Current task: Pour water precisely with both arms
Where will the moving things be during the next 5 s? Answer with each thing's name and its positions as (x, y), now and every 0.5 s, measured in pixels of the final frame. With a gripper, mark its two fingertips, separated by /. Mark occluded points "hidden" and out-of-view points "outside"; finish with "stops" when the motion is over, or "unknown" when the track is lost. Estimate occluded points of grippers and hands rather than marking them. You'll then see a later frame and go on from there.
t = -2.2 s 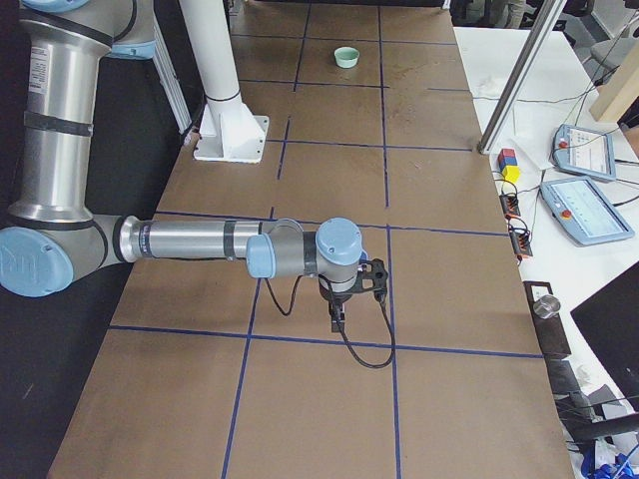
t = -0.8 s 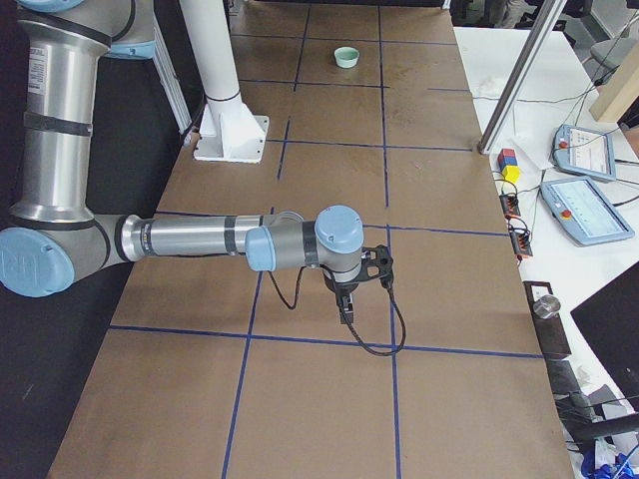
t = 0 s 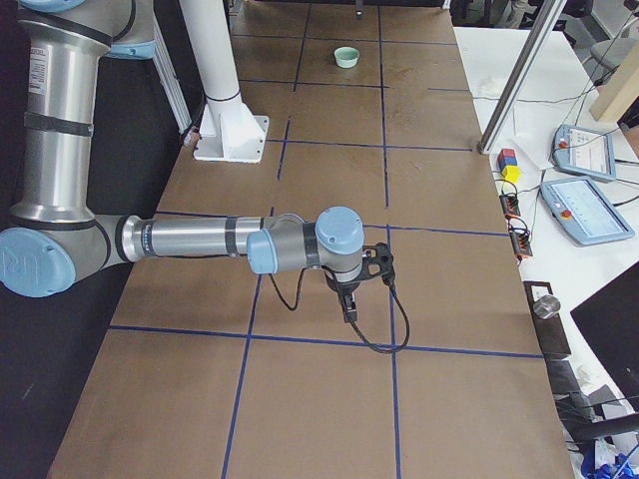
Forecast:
pale green bowl: (346, 57) (346, 57) (346, 57) (347, 57) (352, 62) (368, 74) (362, 113) (357, 128) (353, 139) stops
robot's left gripper: (361, 11)/(360, 19) (352, 39)/(353, 47) (347, 49)/(348, 57) (347, 54)/(347, 57) (352, 56)/(352, 56) (367, 69)/(367, 69) (360, 108)/(360, 109) (355, 131)/(355, 131) (353, 132)/(354, 135) (357, 99)/(358, 110) (358, 51)/(355, 63)
robot's right gripper: (342, 281)/(349, 315) (342, 282)/(349, 315) (342, 282)/(349, 315) (342, 282)/(349, 315) (342, 282)/(349, 316) (342, 282)/(349, 316) (342, 282)/(349, 316) (342, 282)/(349, 316) (342, 282)/(349, 316) (344, 279)/(351, 313) (350, 260)/(358, 292)

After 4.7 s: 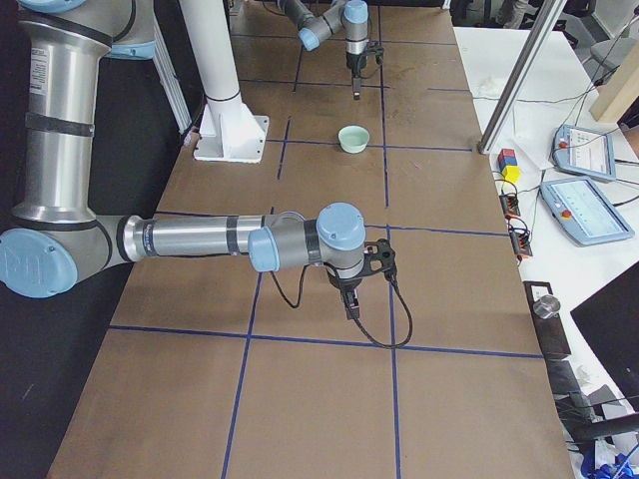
robot's left gripper: (357, 73)/(356, 84) (359, 41)/(355, 52) (359, 41)/(357, 51) (358, 43)/(357, 53) stops
robot's right gripper: (346, 274)/(354, 307) (352, 239)/(358, 270) (345, 211)/(348, 238) (330, 219)/(331, 246) (329, 238)/(330, 265) (329, 252)/(330, 277) (332, 257)/(332, 282) (339, 258)/(339, 281) (344, 257)/(343, 280) stops

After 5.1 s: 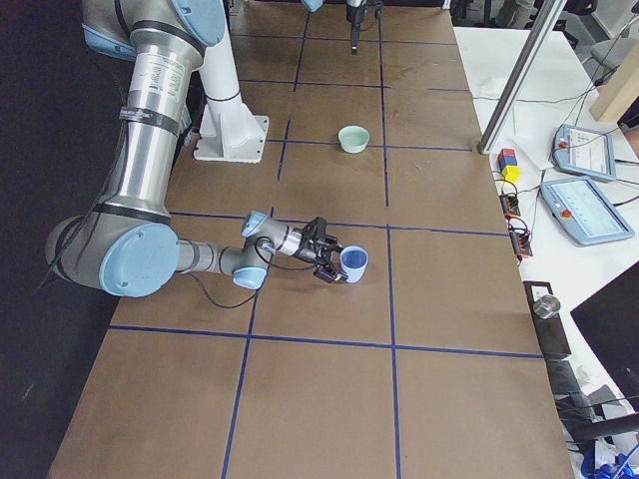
light blue cup: (353, 264) (354, 264) (355, 264) (355, 263) (357, 256) (359, 243) (363, 216) (366, 188) (363, 159) (360, 135) (357, 132)
robot's right gripper: (348, 255)/(348, 278) (350, 254)/(350, 277) (355, 255)/(355, 278) (360, 255)/(359, 278) (362, 256)/(362, 275) (363, 237)/(365, 255) (365, 210)/(371, 226) (371, 185)/(378, 195) (371, 154)/(378, 159) (360, 135)/(366, 135) (357, 136)/(364, 131)

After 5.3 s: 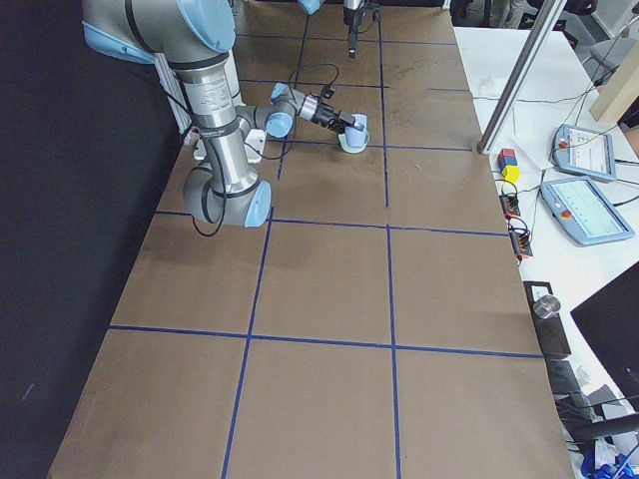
light blue cup: (355, 131) (356, 130) (356, 130) (356, 130) (357, 129) (358, 129) (358, 129) (360, 128) (363, 127) (365, 127) (369, 145)
robot's right gripper: (357, 136)/(364, 130) (358, 137)/(365, 128) (358, 137)/(366, 127) (358, 137)/(366, 127) (359, 136)/(366, 127) (359, 135)/(366, 126) (360, 135)/(367, 126) (361, 130)/(368, 124) (364, 124)/(371, 124) (366, 124)/(372, 132) (371, 146)/(376, 157)

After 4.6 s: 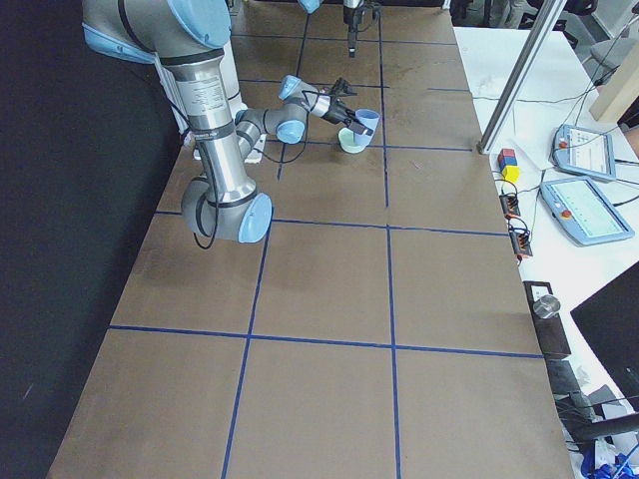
light blue cup: (365, 127) (369, 148) (373, 187) (375, 220) (374, 239) (374, 258) (373, 266) stops
robot's right gripper: (366, 126)/(372, 134) (373, 151)/(377, 162) (378, 189)/(381, 204) (379, 218)/(381, 236) (379, 246)/(381, 265) (376, 259)/(378, 279) (376, 261)/(378, 281) (375, 260)/(377, 282) (374, 260)/(376, 284) stops

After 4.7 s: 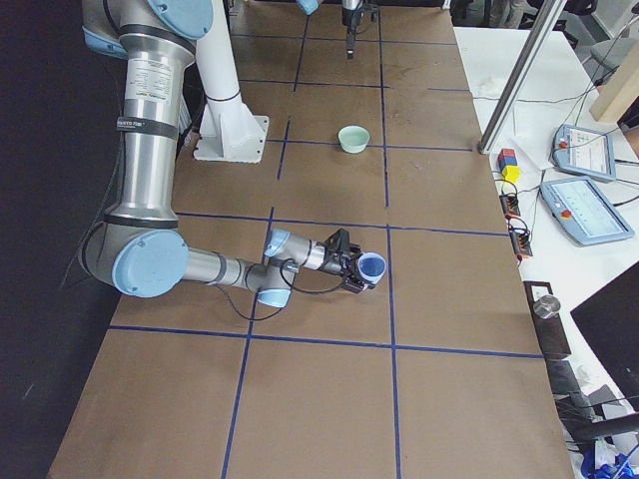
robot's left gripper: (352, 51)/(351, 60) (352, 51)/(351, 60) (352, 51)/(351, 61) (352, 51)/(351, 61) (352, 51)/(351, 61) (352, 50)/(350, 59) (351, 50)/(350, 59) (350, 51)/(348, 61) (350, 52)/(348, 61) (349, 52)/(348, 62) (344, 64)/(342, 75)
robot's right gripper: (373, 262)/(375, 287) (370, 262)/(372, 287) (365, 261)/(367, 286) (356, 262)/(359, 287) (343, 267)/(348, 294) (326, 287)/(331, 316) (316, 300)/(322, 331) (338, 318)/(345, 351) (354, 338)/(359, 375) (359, 350)/(364, 389) (358, 314)/(360, 353)

